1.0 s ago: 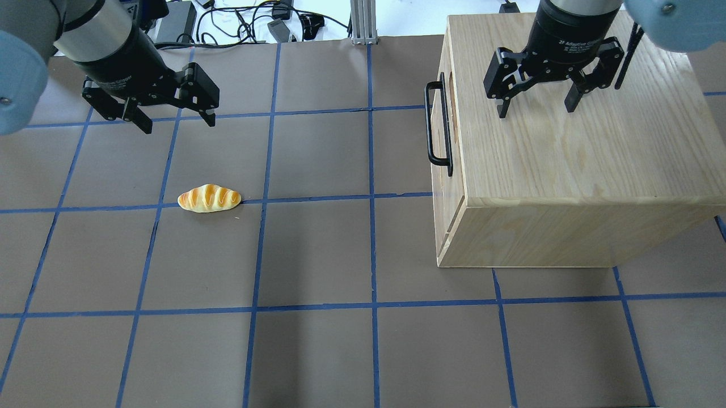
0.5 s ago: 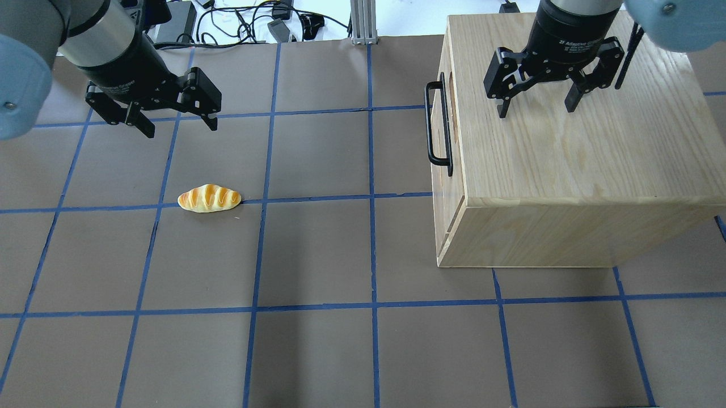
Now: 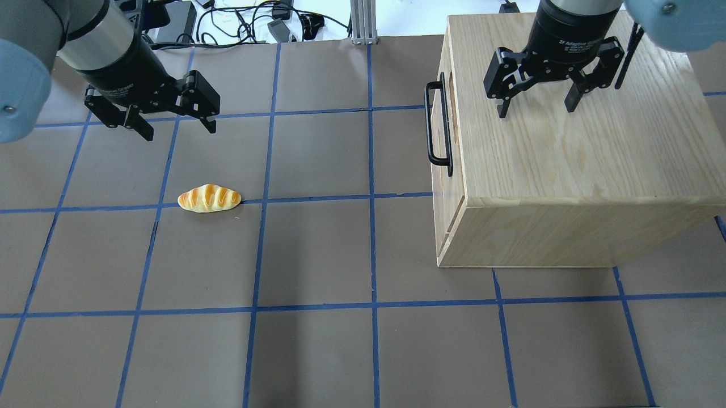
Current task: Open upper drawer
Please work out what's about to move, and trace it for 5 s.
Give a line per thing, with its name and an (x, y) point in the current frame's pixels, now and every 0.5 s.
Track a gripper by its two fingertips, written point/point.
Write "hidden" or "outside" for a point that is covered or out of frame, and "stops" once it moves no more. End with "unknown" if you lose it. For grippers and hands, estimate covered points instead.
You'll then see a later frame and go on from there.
robot's left gripper: (155, 135)/(212, 128) (145, 131)/(202, 122) (154, 130)/(209, 120) (191, 120)/(245, 104) (270, 113)/(320, 91) (332, 118)/(379, 90) (371, 130)/(416, 104) (385, 140)/(430, 116) (389, 144)/(434, 121) (389, 146)/(434, 125) (378, 136)/(424, 116)

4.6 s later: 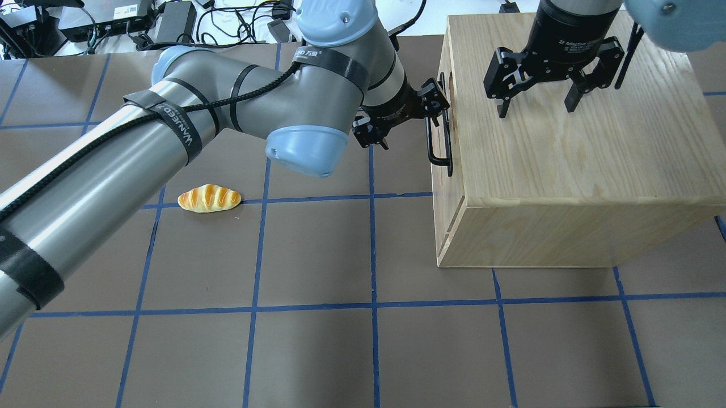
wooden upper drawer with black handle: (538, 128) (526, 128) (515, 128) (502, 128) (486, 128) (468, 128) (454, 128) (444, 127) stops
robot's left gripper: (387, 144)/(432, 123) (376, 135)/(422, 115) (364, 131)/(410, 113) (350, 125)/(394, 106) (335, 125)/(379, 106) (318, 122)/(362, 105) (304, 120)/(349, 103) (296, 117)/(340, 101) (289, 115)/(335, 99) (272, 105)/(322, 87) (212, 90)/(264, 74)

